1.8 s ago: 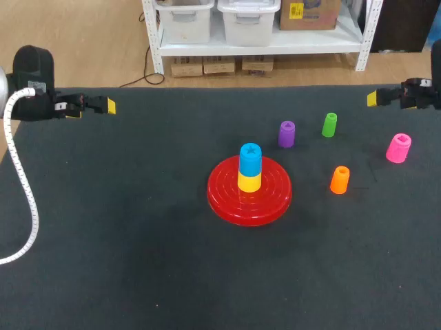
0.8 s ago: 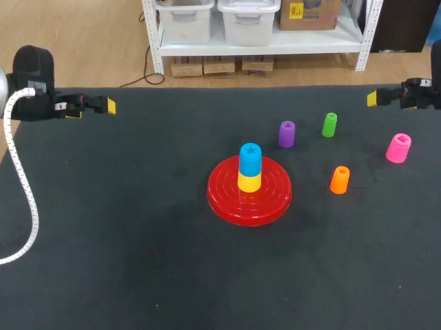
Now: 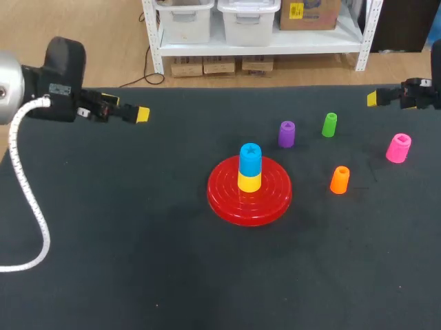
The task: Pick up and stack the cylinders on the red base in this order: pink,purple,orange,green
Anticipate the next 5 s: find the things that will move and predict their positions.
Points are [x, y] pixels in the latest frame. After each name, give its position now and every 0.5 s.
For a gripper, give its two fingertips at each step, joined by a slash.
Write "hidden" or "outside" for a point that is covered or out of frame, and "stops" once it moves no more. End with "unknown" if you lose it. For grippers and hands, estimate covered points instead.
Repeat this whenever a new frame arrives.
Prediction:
robot's left gripper: [117, 104]/[145, 114] [123, 103]/[138, 128] [131, 108]/[128, 136] [127, 103]/[127, 127] [123, 104]/[127, 128] stops
robot's right gripper: [371, 102]/[401, 104] [371, 102]/[401, 104] [371, 102]/[401, 104] [371, 102]/[401, 104] [371, 102]/[401, 104] [371, 102]/[401, 104] [371, 102]/[401, 104] [390, 102]/[421, 107] [396, 123]/[432, 124] [391, 127]/[433, 123] [388, 133]/[431, 134]

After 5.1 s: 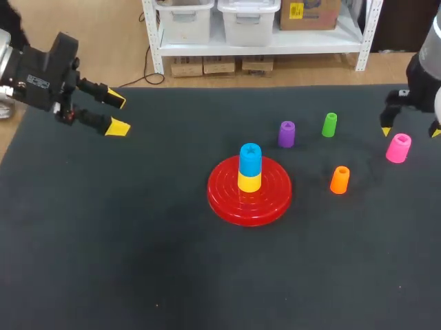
pink cylinder: [398, 148] [398, 148] [398, 148] [398, 148] [398, 148] [398, 148] [398, 148] [398, 144] [397, 122] [356, 113] [293, 122]
robot's right gripper: [388, 133]/[430, 134] [389, 130]/[431, 132] [390, 136]/[432, 139] [390, 138]/[427, 139] [389, 140]/[421, 141] [392, 142]/[418, 142] [394, 143]/[417, 144] [396, 141]/[412, 142] [396, 116]/[412, 115] [357, 108]/[372, 103] [295, 118]/[306, 109]

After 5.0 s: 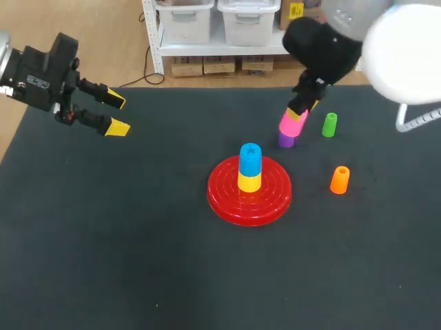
pink cylinder: [293, 122] [277, 122] [272, 120] [270, 122] [259, 130] [250, 140] stops
robot's right gripper: [295, 118]/[306, 109] [273, 117]/[282, 106] [274, 116]/[283, 106] [277, 118]/[285, 108] [258, 129]/[262, 117] [250, 135]/[255, 123] [249, 137]/[254, 125] [250, 137]/[256, 126] [250, 142]/[256, 131] [245, 126]/[256, 109] [271, 111]/[297, 88]

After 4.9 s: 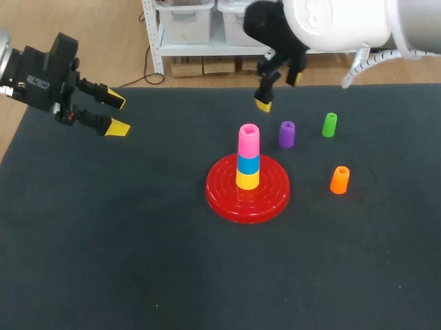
purple cylinder: [287, 134] [287, 134] [287, 134] [287, 134] [287, 134] [287, 134] [288, 129] [281, 102] [263, 85] [255, 107] [254, 115]
robot's right gripper: [266, 108]/[291, 84] [276, 120]/[305, 102] [272, 121]/[300, 103] [272, 128]/[302, 113] [272, 131]/[302, 118] [277, 130]/[301, 120] [282, 132]/[295, 126] [285, 99]/[297, 94] [258, 67]/[268, 59] [251, 104]/[259, 95] [252, 111]/[259, 101]

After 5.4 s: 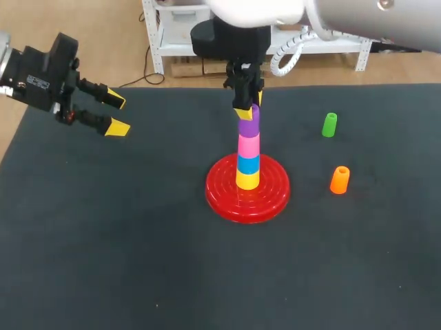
robot's right gripper: [248, 117]/[254, 107] [251, 117]/[258, 107] [250, 121]/[257, 111] [243, 123]/[250, 113] [253, 104]/[275, 85] [309, 121]/[342, 104] [328, 170]/[357, 152] [327, 172]/[357, 154] [328, 177]/[358, 160] [331, 179]/[356, 166] [339, 178]/[349, 173]

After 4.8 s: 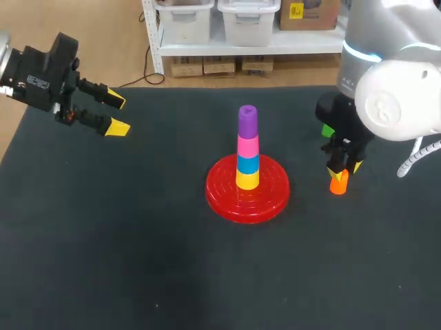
orange cylinder: [340, 181] [339, 179] [333, 160] [327, 141] [301, 115] [267, 102] [250, 97] [247, 99] [248, 100] [251, 101] [252, 102]
robot's right gripper: [337, 178]/[350, 171] [338, 181]/[353, 173] [335, 180]/[352, 171] [336, 159]/[346, 153] [300, 96]/[308, 87] [262, 91]/[269, 81] [251, 92]/[258, 83] [247, 92]/[253, 84] [250, 96]/[256, 88] [253, 96]/[259, 88] [254, 97]/[260, 89]

